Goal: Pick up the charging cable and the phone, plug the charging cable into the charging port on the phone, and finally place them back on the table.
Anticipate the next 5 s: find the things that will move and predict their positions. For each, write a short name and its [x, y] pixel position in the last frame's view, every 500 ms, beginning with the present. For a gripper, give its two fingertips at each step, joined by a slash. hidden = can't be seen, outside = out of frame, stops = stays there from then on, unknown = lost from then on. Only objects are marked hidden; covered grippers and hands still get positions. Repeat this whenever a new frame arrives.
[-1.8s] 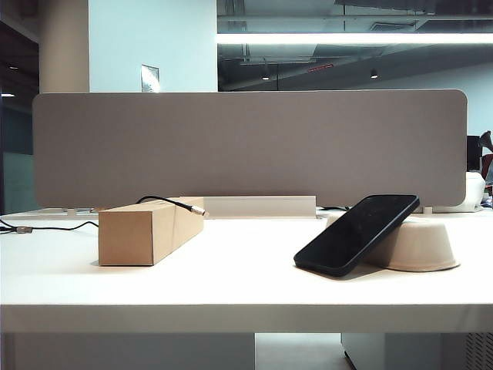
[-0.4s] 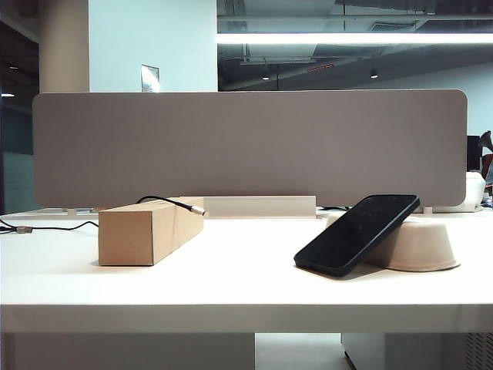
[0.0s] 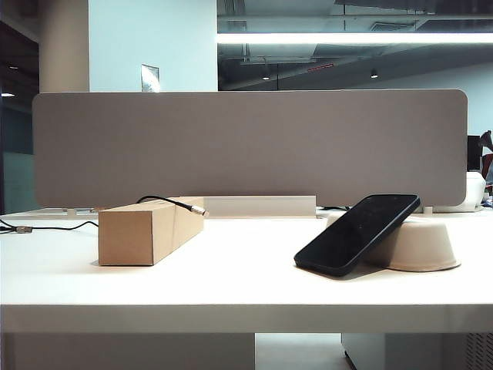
black smartphone: [357, 235] [357, 235] [357, 235] [357, 235] [357, 235] [357, 235] [357, 235] [351, 235] [348, 233] [348, 231] [346, 223]
robot's left gripper: outside outside outside outside outside [44, 52]/[45, 52] [95, 64]/[96, 64] [98, 75]/[100, 75] stops
robot's right gripper: outside outside outside [420, 168]/[433, 177] [405, 191]/[418, 202] [387, 207]/[415, 233] [376, 227]/[402, 254] [351, 226]/[375, 252] [357, 244]/[365, 253] [359, 237]/[371, 250] [360, 232]/[362, 234]

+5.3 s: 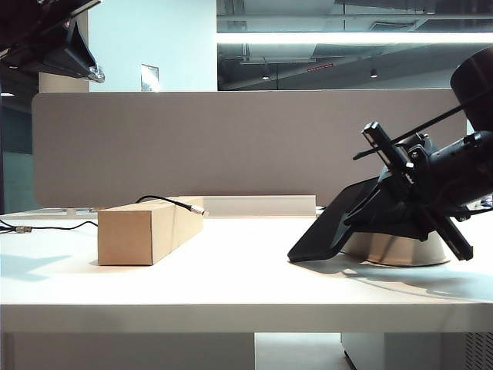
black smartphone: [344, 218] [341, 175] [366, 135] [380, 136] [392, 141] [393, 146] stops
robot's left gripper: [99, 75]/[100, 75] [128, 82]/[129, 81] [163, 111]/[164, 111] [192, 112]/[192, 112] [216, 146]/[217, 146] [202, 179]/[202, 185] [198, 194]/[196, 204] [195, 210]/[192, 218] [197, 219]/[195, 225] [192, 219]/[191, 222] [199, 220]/[199, 222]
robot's right gripper: [356, 227]/[358, 229] [352, 180]/[354, 183] [377, 142]/[379, 144] [414, 134]/[416, 136] [420, 145]/[422, 147] [422, 151]/[424, 153] stops

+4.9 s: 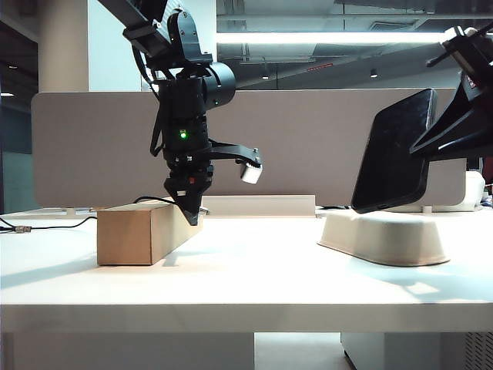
black smartphone: [394, 150] [391, 140] [383, 117] [365, 45] [349, 6] hidden hidden hidden hidden hidden hidden
black charging cable: [105, 215] [109, 207] [127, 190] [132, 178] [131, 163] [129, 155] [139, 151] [147, 148] [142, 151] stops
robot's left gripper: [196, 220]/[196, 222] [201, 205]/[201, 206] [247, 113]/[247, 113] [250, 38]/[251, 37] outside outside outside outside outside outside outside
robot's right gripper: [423, 154]/[426, 157] [422, 151]/[424, 153] [409, 124]/[411, 126] [386, 41]/[388, 44] outside outside outside outside outside outside outside

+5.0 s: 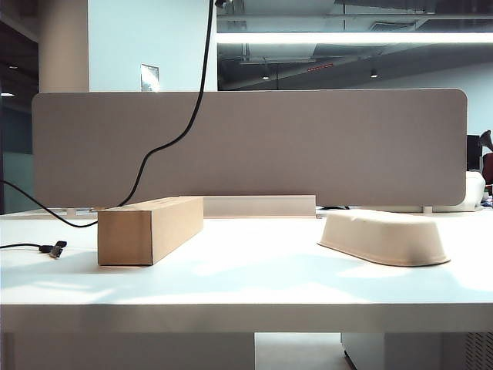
black smartphone: hidden hidden hidden hidden [323, 28] [333, 136] [351, 208] [359, 218] [363, 223] stops
black charging cable: [141, 152] [142, 152] [142, 153] [145, 157] [157, 183] [155, 209] [160, 225] stops
beige paper tray: [384, 238] [384, 238] [384, 238] [384, 238] [384, 238] [384, 238] [385, 238] [404, 238] [414, 238] stops
robot's left gripper: outside outside outside outside [180, 5]/outside outside outside outside outside outside outside
robot's right gripper: outside outside outside outside [352, 41]/[353, 44] [352, 153]/[354, 156] [367, 211]/[369, 213] [373, 221]/[376, 225] [361, 213]/[392, 249] [448, 141]/[449, 141] [487, 34]/[487, 35]

